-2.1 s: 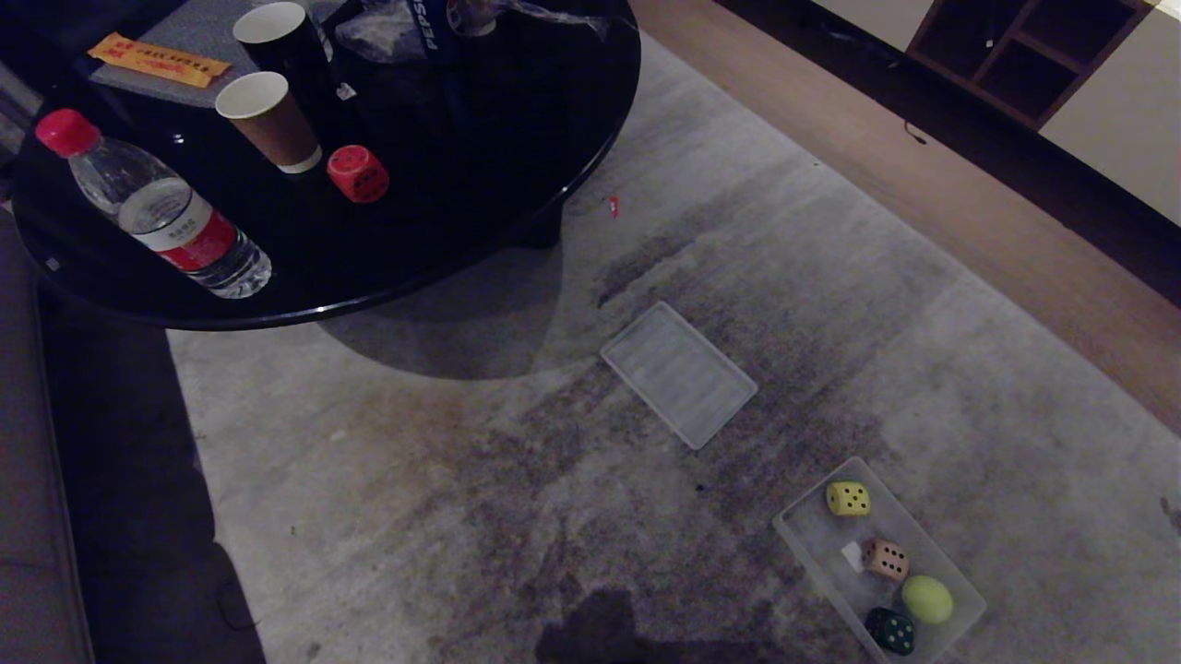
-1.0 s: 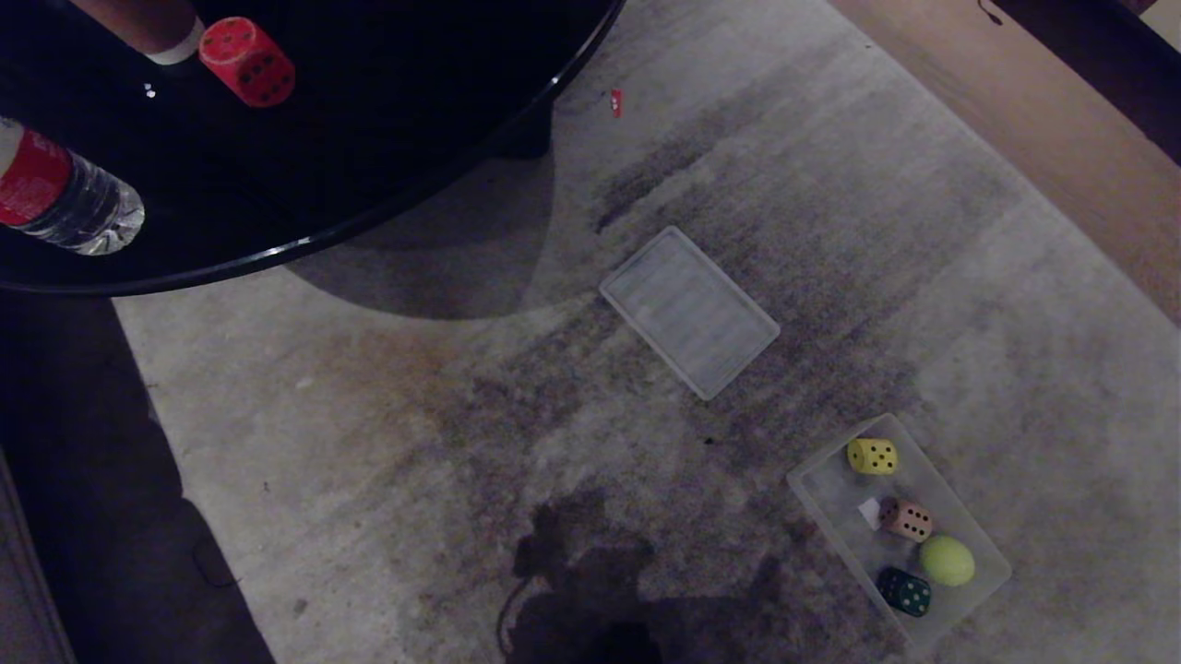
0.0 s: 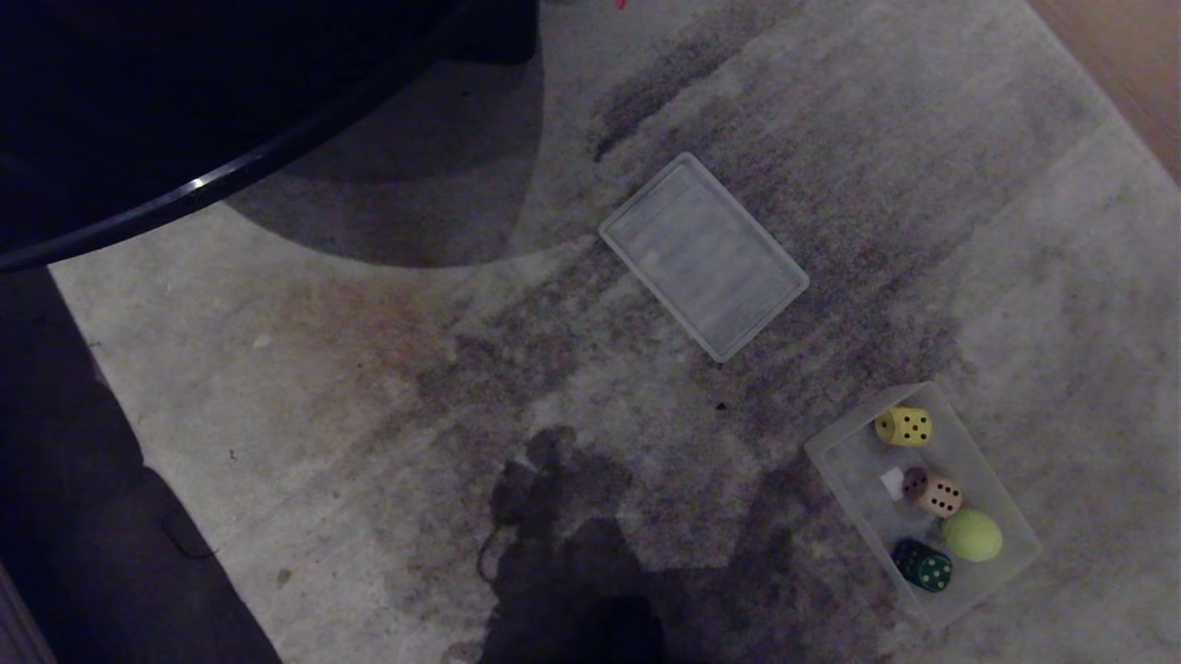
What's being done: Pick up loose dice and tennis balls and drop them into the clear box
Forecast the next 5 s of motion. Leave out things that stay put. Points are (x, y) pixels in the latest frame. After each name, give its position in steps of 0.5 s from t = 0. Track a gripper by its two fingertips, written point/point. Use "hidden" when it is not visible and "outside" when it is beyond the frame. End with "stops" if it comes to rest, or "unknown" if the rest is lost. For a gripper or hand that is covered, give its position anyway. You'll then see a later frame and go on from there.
yellow-green tennis ball: hidden hidden (1135, 579) (1019, 534) (929, 504) (899, 511) (895, 529) stops
robot's right gripper: outside outside (1100, 567)/(1169, 578) (965, 495)/(1021, 513) (911, 489)/(971, 510) (920, 508)/(1001, 535) (1023, 584)/(1041, 587) outside outside outside outside

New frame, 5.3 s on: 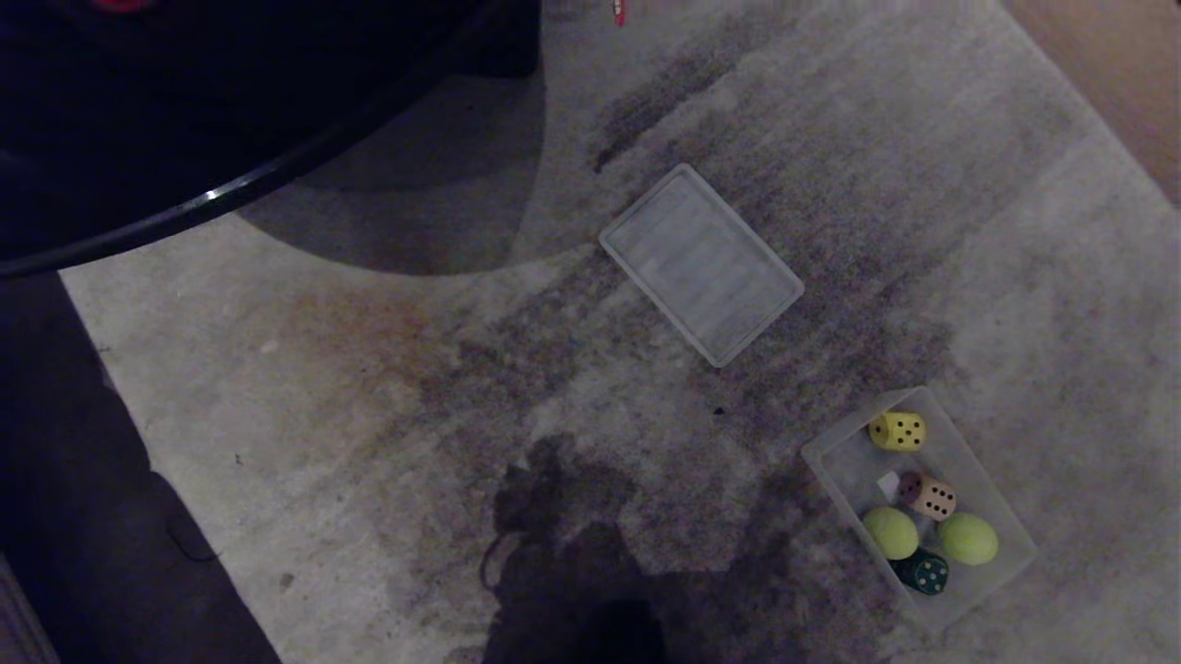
yellow-green tennis ball: (889, 533) (877, 548) (868, 563) (860, 581) (855, 601) (850, 622) (847, 638) hidden hidden hidden hidden
red die: (118, 0) (205, 33) (278, 90) (329, 142) (365, 185) (397, 227) (418, 261) (434, 293) (445, 320) (452, 338) (503, 331)

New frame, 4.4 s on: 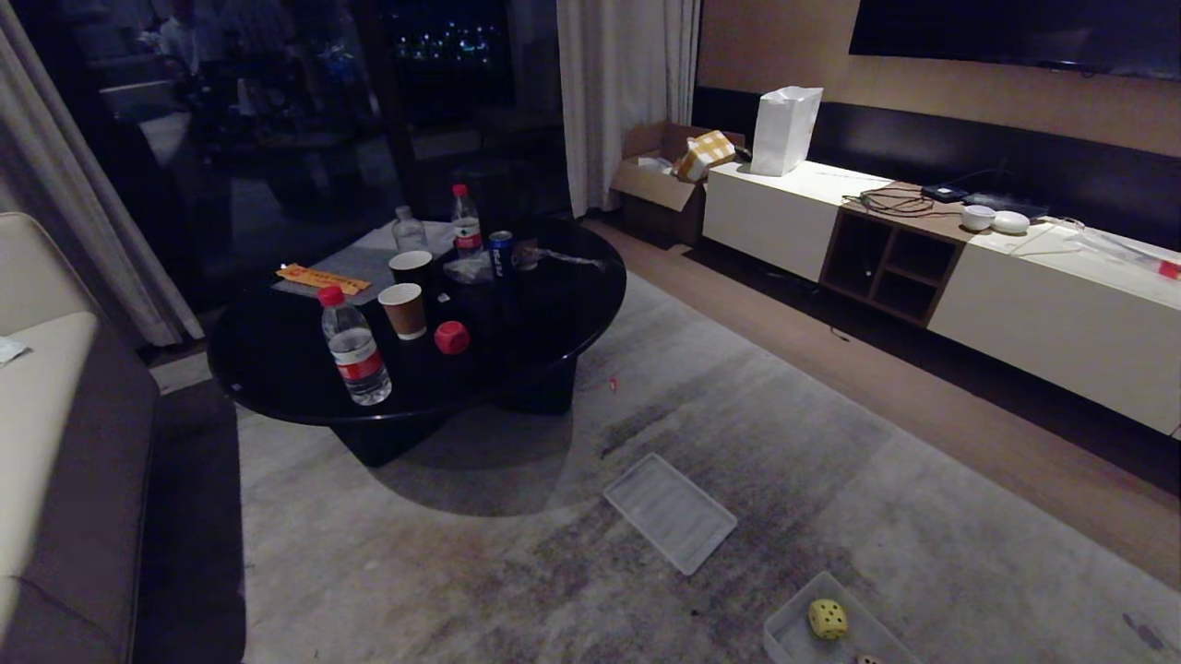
red die: (452, 338) (478, 334) (602, 319) (694, 319) (691, 321) (698, 338) (711, 371) (725, 409) (743, 460) (766, 523) (777, 558)

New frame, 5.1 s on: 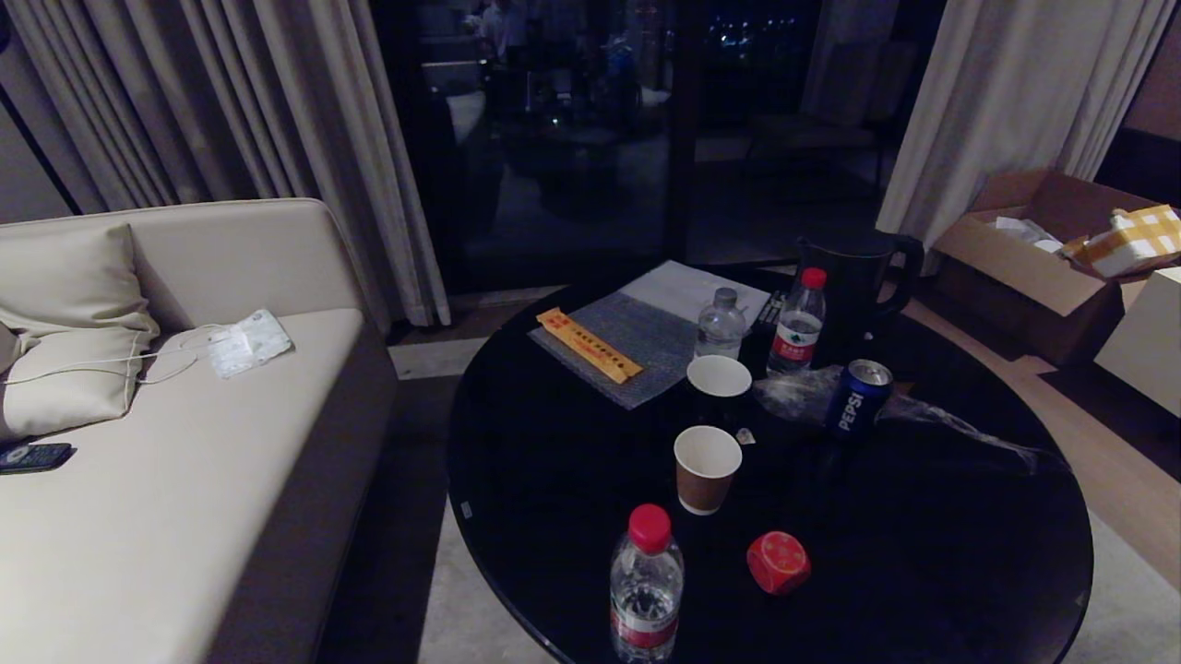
red die: (779, 563) (779, 563) (779, 563) (779, 563) (779, 563) (798, 568) (831, 579) (854, 586) (867, 585) (884, 589) (897, 594)

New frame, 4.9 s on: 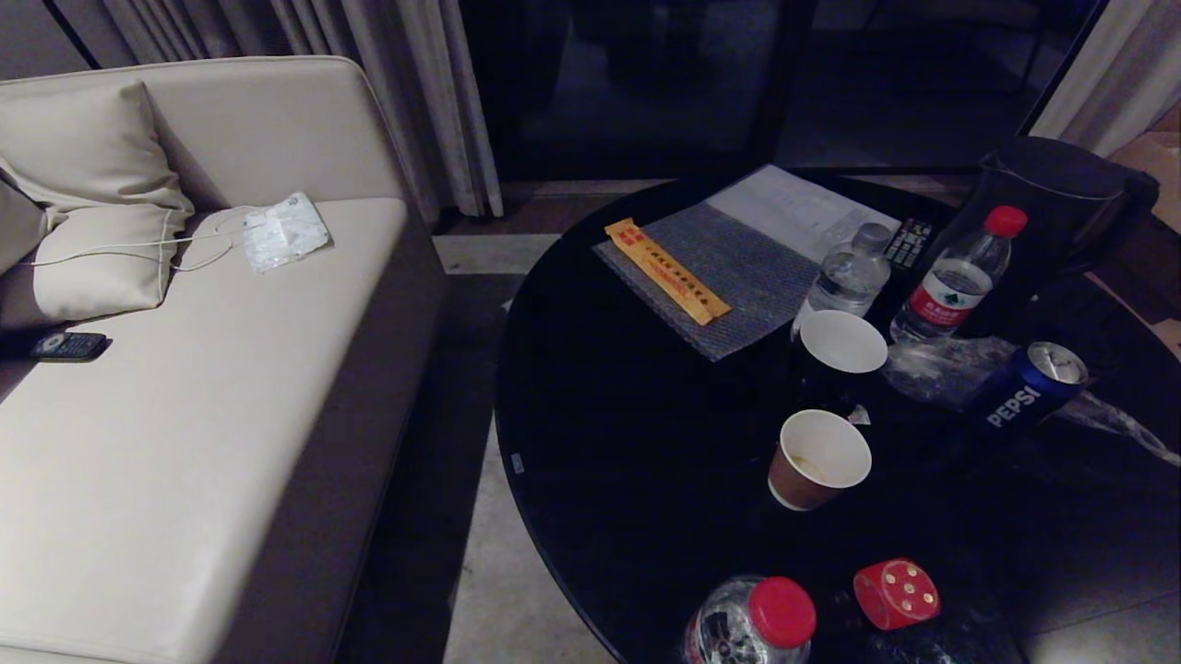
red die: (897, 594) (897, 594) (897, 594) (897, 594) (897, 594) (906, 595) (952, 601) (998, 607) (1026, 610) hidden hidden
robot's right gripper: outside outside (1050, 533)/(1052, 533) (915, 544)/(962, 535) (879, 595)/(945, 569) (866, 614)/(939, 581) (869, 602)/(911, 583) (918, 580)/(962, 565) (1042, 630)/(1099, 621) outside outside

